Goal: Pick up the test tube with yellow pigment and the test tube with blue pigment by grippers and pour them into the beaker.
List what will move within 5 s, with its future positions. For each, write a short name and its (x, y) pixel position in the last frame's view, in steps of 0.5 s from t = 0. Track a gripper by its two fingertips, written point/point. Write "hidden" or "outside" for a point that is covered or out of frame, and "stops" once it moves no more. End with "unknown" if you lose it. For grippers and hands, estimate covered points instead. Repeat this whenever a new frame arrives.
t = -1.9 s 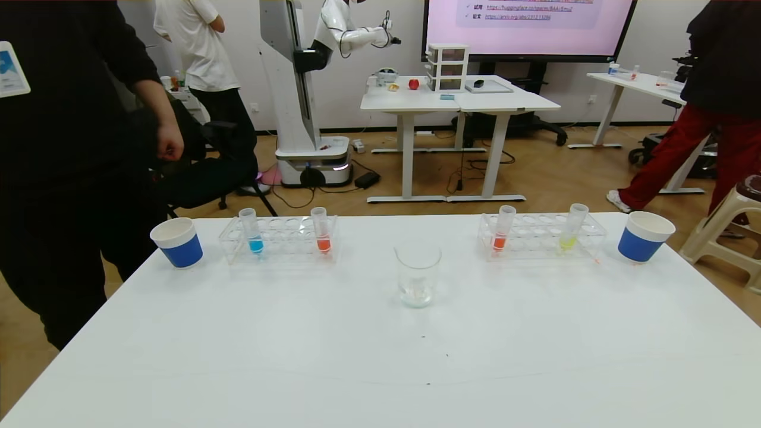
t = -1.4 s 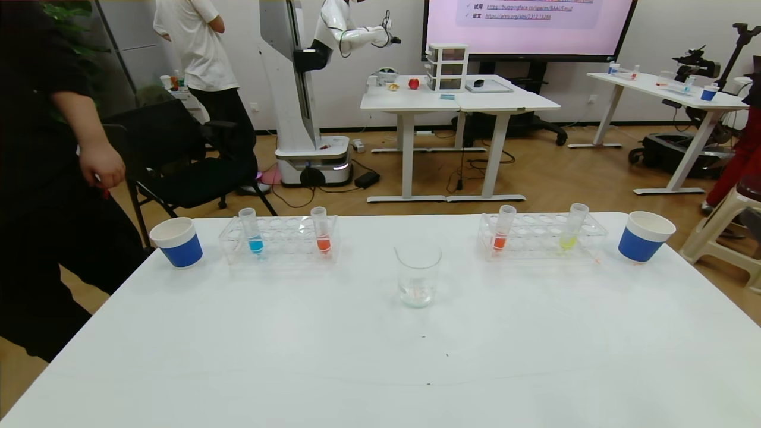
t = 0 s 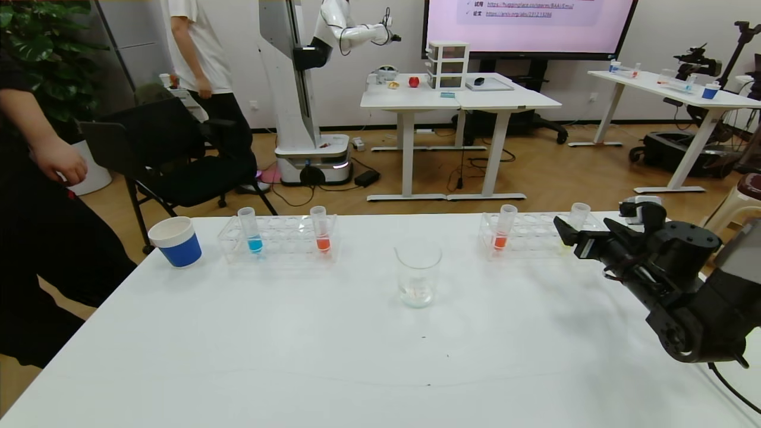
test tube with yellow pigment: (573, 229) (573, 229) (576, 224) (580, 217) (585, 206) (578, 183) (541, 168) (503, 181) (466, 194) (443, 203) (438, 208)
right gripper: (554, 218)/(604, 219) (547, 210)/(595, 208) (551, 201)/(591, 199) (561, 191)/(590, 190) (570, 178)/(591, 177) (562, 155)/(582, 151) (522, 143)/(541, 134) (481, 168)/(495, 153) (440, 193)/(449, 173) (416, 210)/(421, 188) (410, 218)/(412, 198)

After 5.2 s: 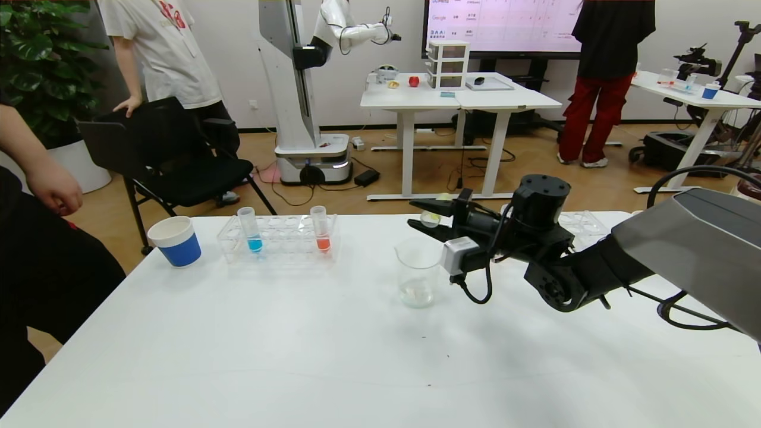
test tube with yellow pigment: (436, 210) (437, 197) (437, 200) (438, 201) (439, 203) (449, 193) (465, 185) (509, 187) (600, 176) (647, 182) (660, 193)
right gripper: (408, 221)/(409, 202) (408, 210)/(410, 192) (408, 214)/(408, 196) (409, 217)/(408, 198) (411, 219)/(409, 200) (415, 194)/(422, 174) (435, 159)/(456, 147) (487, 155)/(509, 149) (583, 144)/(605, 140) (634, 153)/(655, 150) (649, 167)/(669, 165)

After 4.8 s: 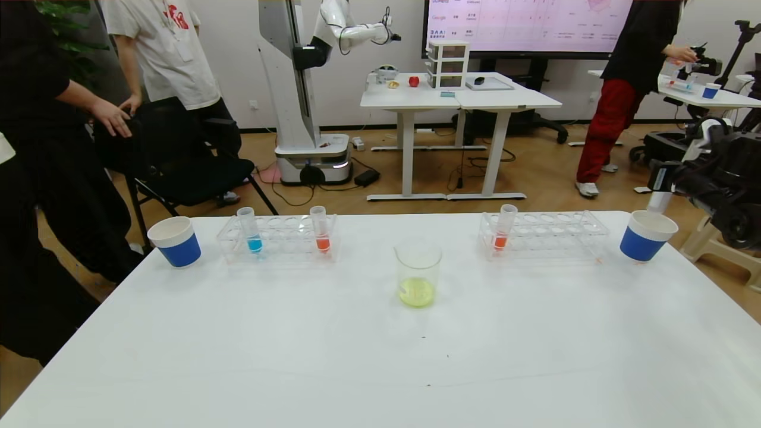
test tube with yellow pigment: (662, 190) (656, 199) (643, 219) (640, 224) stops
right gripper: (652, 164)/(672, 162) (645, 172)/(665, 170) (630, 190)/(654, 188) (586, 175)/(624, 172) (542, 160)/(594, 156) (539, 113)/(599, 108) (690, 2)/(755, 0) outside outside outside outside

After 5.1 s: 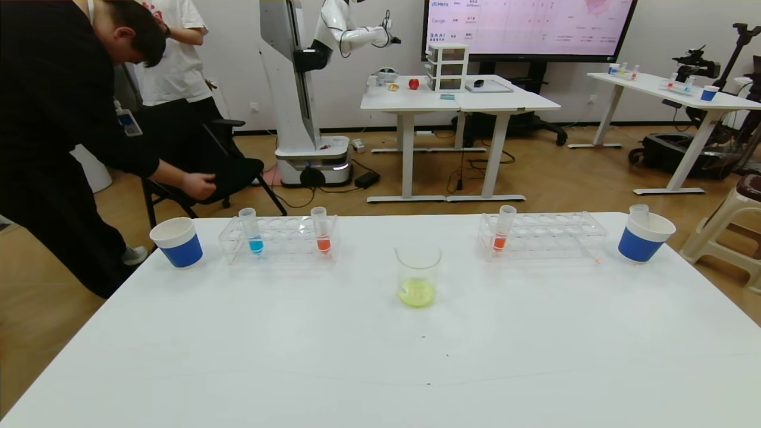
test tube with blue pigment: (252, 233) (252, 233) (252, 233) (252, 233) (252, 233) (252, 233) (252, 233) (252, 233) (252, 233) (250, 227) (243, 205)
left gripper: outside outside (50, 216)/(113, 217) (153, 197)/(222, 200) (198, 225)/(256, 227) (209, 221)/(264, 221) (220, 216)/(271, 216) (229, 214)/(271, 213) (235, 214)/(262, 212) (236, 206)/(256, 204) (228, 183)/(249, 181)

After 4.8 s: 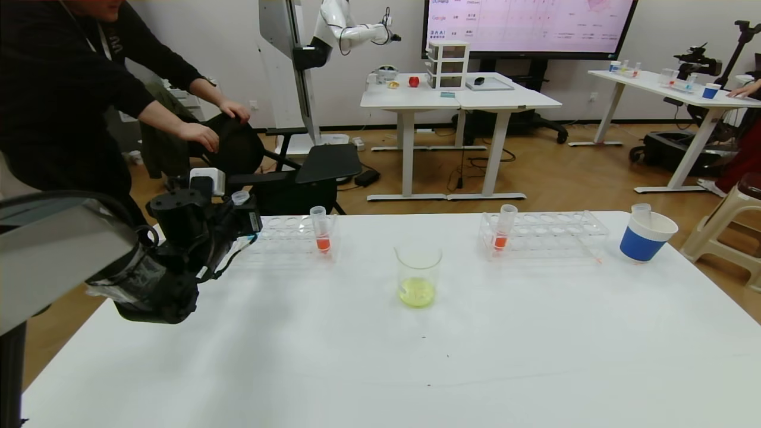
test tube with blue pigment: (247, 219) (241, 187) (274, 167) (342, 156) (380, 175) (410, 195) (414, 204) (410, 210) stops
left gripper: (233, 196)/(253, 194) (226, 166)/(248, 163) (260, 144)/(283, 145) (337, 132)/(356, 144) (389, 157)/(400, 176) (425, 183)/(430, 204) (430, 196)/(432, 216) (428, 205)/(427, 224) (427, 210)/(425, 229) (426, 213)/(423, 232) (426, 217)/(421, 235)

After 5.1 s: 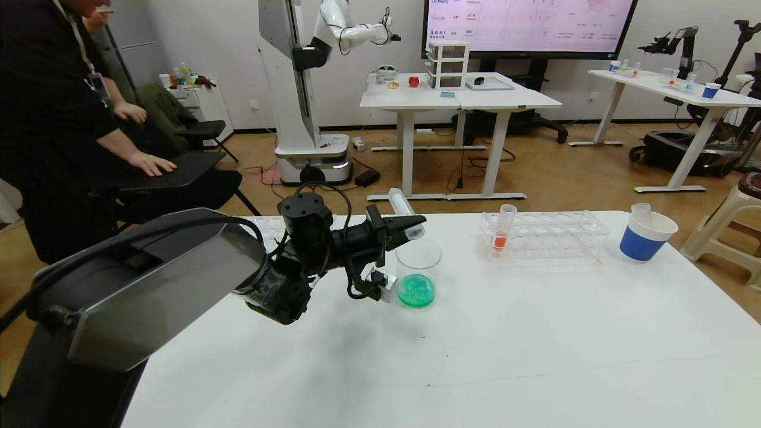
test tube with blue pigment: (405, 214) (395, 208) (385, 202) (321, 196) (256, 189) (192, 184) (142, 192) (155, 205) (169, 224) (172, 229) (175, 234)
left gripper: (426, 218)/(421, 235) (407, 200)/(413, 212) (389, 182)/(405, 189) (317, 175)/(337, 179) (246, 167)/(269, 168) (175, 161)/(202, 159) (124, 168)/(149, 166) (139, 184)/(164, 182) (155, 205)/(179, 203) (153, 204)/(186, 202) (145, 196)/(196, 194)

